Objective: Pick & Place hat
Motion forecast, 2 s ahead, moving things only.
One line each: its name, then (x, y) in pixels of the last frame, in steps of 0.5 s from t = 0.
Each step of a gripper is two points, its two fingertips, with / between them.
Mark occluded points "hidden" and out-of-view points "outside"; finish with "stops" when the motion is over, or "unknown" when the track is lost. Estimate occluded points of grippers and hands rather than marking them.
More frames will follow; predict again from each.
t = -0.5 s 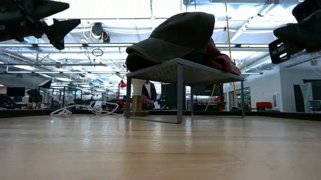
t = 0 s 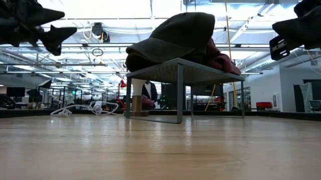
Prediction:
robot's left gripper: (76, 28)/(63, 14) (74, 43)/(60, 28) stops

